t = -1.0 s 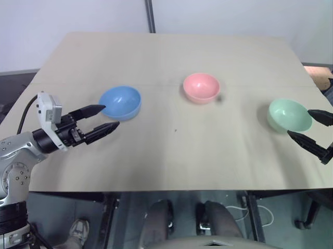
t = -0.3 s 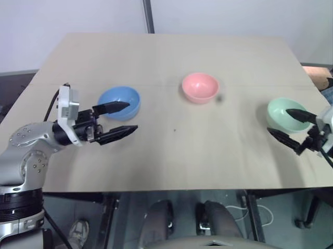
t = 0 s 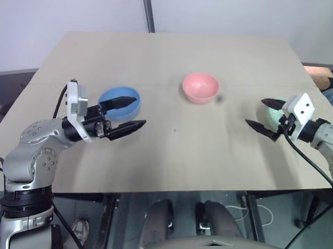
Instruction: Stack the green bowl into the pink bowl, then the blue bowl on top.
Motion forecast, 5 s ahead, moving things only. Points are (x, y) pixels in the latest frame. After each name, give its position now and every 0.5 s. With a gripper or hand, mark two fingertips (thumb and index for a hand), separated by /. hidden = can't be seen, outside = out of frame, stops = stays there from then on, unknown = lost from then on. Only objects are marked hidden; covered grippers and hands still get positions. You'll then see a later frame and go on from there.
pink bowl: (201, 88) (201, 88) (201, 88) (201, 88) (201, 96) (194, 128) (183, 121) (186, 122) stops
green bowl: (289, 116) (289, 116) (289, 116) (289, 116) (289, 116) (289, 116) (289, 114) (277, 105) (220, 95) (186, 120) (189, 119)
left gripper: (137, 99)/(146, 121) (136, 96)/(147, 120) (180, 78)/(185, 109) (199, 91)/(195, 107) (189, 106)/(186, 111) (189, 131)/(181, 147) (180, 108)/(179, 135) (164, 103)/(171, 126) (139, 94)/(152, 111) (123, 87)/(139, 105) (122, 104)/(128, 118)
right gripper: (261, 101)/(245, 120) (263, 103)/(246, 119) (261, 105)/(242, 126) (278, 110)/(254, 130) (284, 107)/(258, 127) (274, 113)/(252, 130) (281, 112)/(263, 124) (264, 114)/(257, 117) (217, 108)/(207, 118) (186, 114)/(184, 139) (219, 108)/(209, 131)
human hand: outside outside outside outside outside outside outside outside outside (316, 65)/(313, 67) (302, 61)/(299, 60)

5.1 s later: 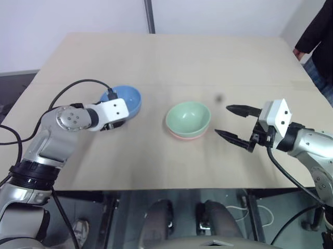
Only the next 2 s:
blue bowl: (120, 103) (138, 98) (180, 93) (188, 114) (188, 114)
left gripper: (121, 107)/(125, 121) (142, 114)/(145, 117) (178, 111)/(179, 118) (188, 109)/(183, 130) (142, 79)/(157, 93)
right gripper: (226, 107)/(214, 130) (239, 115)/(225, 136) (254, 120)/(236, 141) (256, 119)/(237, 141) (255, 114)/(238, 134)
human hand: (299, 61)/(296, 59) (306, 65)/(303, 63) (311, 73)/(307, 70) (321, 80)/(315, 76) (324, 80)/(319, 76)

